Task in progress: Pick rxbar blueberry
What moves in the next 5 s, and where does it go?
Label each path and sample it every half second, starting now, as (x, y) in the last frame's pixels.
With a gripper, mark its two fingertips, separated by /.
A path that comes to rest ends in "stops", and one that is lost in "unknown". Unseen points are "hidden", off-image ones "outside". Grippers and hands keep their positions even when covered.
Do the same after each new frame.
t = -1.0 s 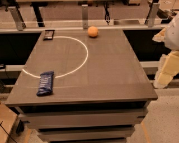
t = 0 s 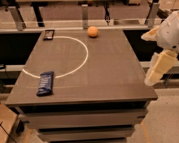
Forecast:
robot gripper: (148, 84)/(142, 37) (137, 84)/(131, 39) (127, 84)/(121, 40) (105, 88)/(100, 47) (86, 90)/(82, 52) (71, 91)/(69, 55) (65, 91)/(64, 55) (59, 91)/(58, 55) (51, 92)/(50, 57) (46, 93)/(45, 60) (46, 94)/(45, 64)

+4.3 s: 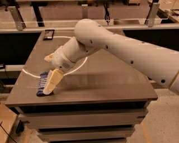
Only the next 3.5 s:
blue snack bar: (46, 84) (46, 84) (46, 84) (45, 82) (45, 79) (44, 75) (44, 61) (45, 48)
robot gripper: (46, 93)/(44, 59) (46, 94)/(45, 62) (46, 95)/(45, 66) (45, 94)/(45, 68) (44, 88)/(43, 66) (43, 83)/(42, 65) (44, 69)/(42, 51) (45, 56)/(42, 37)

